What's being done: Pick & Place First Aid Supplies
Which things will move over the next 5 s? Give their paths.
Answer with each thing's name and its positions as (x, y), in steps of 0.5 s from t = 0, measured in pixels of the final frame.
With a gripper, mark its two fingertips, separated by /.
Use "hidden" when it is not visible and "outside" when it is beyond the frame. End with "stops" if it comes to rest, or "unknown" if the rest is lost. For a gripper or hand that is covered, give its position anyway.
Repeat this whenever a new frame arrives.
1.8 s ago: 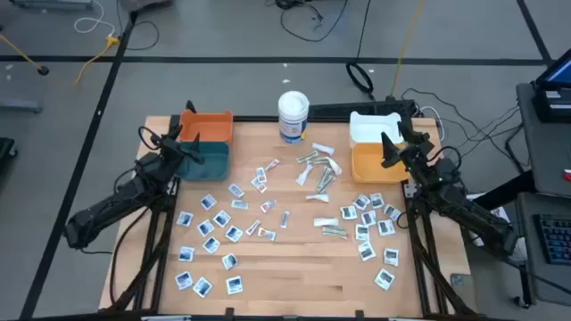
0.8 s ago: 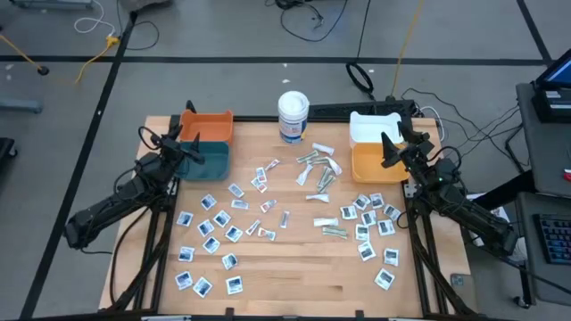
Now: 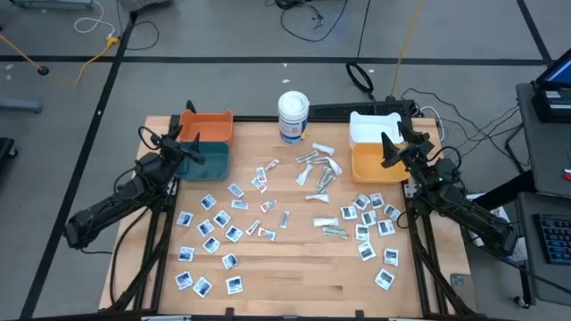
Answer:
robot's right gripper: (383, 132)/(398, 124) (383, 132)/(398, 124) (383, 132)/(398, 124) (383, 134)/(394, 126) (379, 153)/(385, 134) (375, 137)/(380, 120) (348, 131)/(357, 115) (342, 134)/(351, 120) (336, 160)/(340, 142) (338, 199)/(342, 180) (345, 228)/(346, 206)

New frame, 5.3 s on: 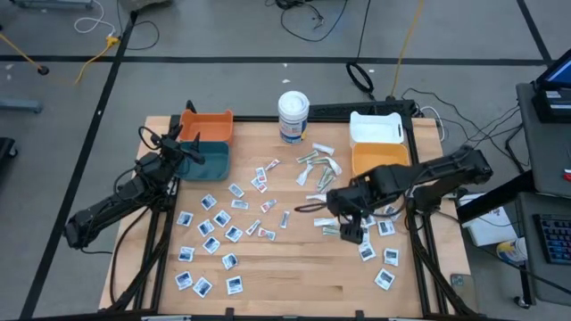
green-printed long sachet: (335, 232) (335, 232) (335, 232) hidden hidden hidden (360, 219) (366, 178) (375, 144) (377, 134) (377, 133)
robot's right gripper: (342, 229)/(346, 207) (342, 233)/(346, 214) (337, 236)/(340, 220) (336, 236)/(338, 221) (337, 234)/(337, 232) (347, 224)/(347, 223) (358, 206)/(358, 206) (369, 162)/(369, 162) (387, 140)/(387, 140) (381, 129)/(381, 129) (375, 131)/(376, 131)

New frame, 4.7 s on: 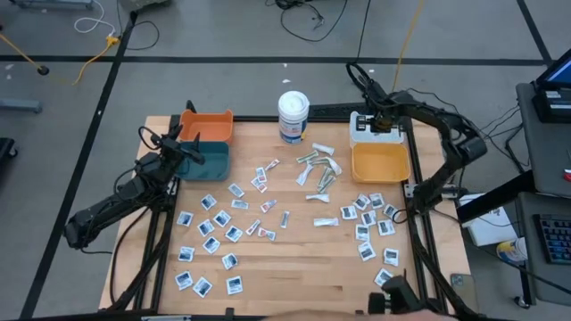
robot's right gripper: (378, 128)/(378, 128) (373, 129)/(378, 129) (366, 124)/(376, 122) (358, 137)/(364, 131) (345, 160)/(348, 152) (336, 191)/(336, 181) (330, 214)/(329, 203) (327, 223)/(327, 212) (328, 221)/(328, 213) (328, 216)/(328, 216) (330, 203)/(330, 203)

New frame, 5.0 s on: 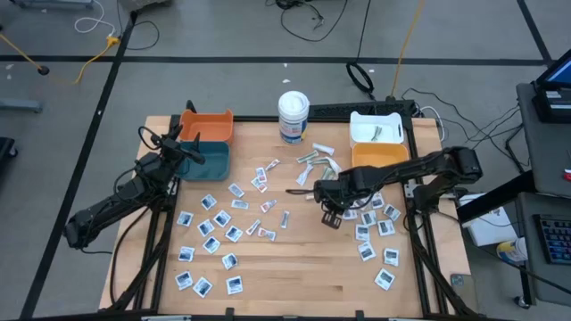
robot's right gripper: (330, 203)/(330, 203) (346, 167)/(346, 167) (364, 134)/(364, 134) (370, 127)/(370, 127) (365, 129)/(371, 129) (357, 125)/(366, 121) (346, 134)/(352, 128) (327, 160)/(331, 152) (319, 182)/(322, 173) (314, 196)/(315, 187) (310, 198)/(311, 192)

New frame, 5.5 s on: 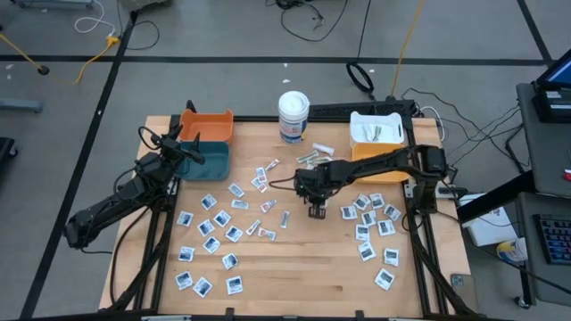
curved white long sachet: (318, 198) (325, 187) (338, 165) (356, 141) (368, 129) (370, 132) (371, 134) (371, 134) (371, 134) hidden hidden
robot's right gripper: (309, 195)/(309, 194) (320, 176)/(320, 176) (331, 154)/(331, 154) (357, 127)/(357, 127) (370, 114)/(370, 114) (370, 124)/(370, 124) (363, 122)/(373, 121) (361, 126)/(370, 121) (351, 140)/(357, 133) (336, 157)/(335, 147) (317, 165)/(313, 155)

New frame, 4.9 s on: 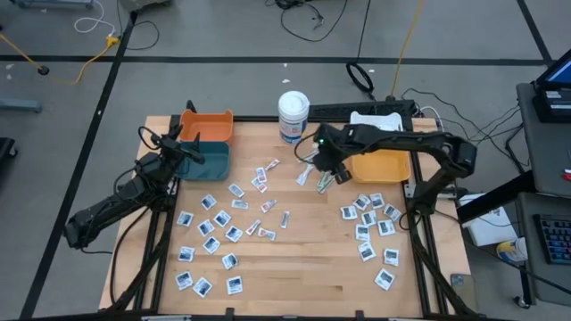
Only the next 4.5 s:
white long sachet: (304, 175) (304, 175) (304, 174) (305, 172) (319, 164) hidden hidden (366, 132) stops
robot's right gripper: (323, 164)/(318, 155) (306, 170)/(301, 162) (306, 174)/(302, 169) (305, 167)/(305, 167) (312, 148)/(312, 148) (328, 134)/(328, 134) (358, 121)/(358, 121) (371, 123)/(371, 123) (368, 126)/(369, 126) (363, 124)/(372, 125)

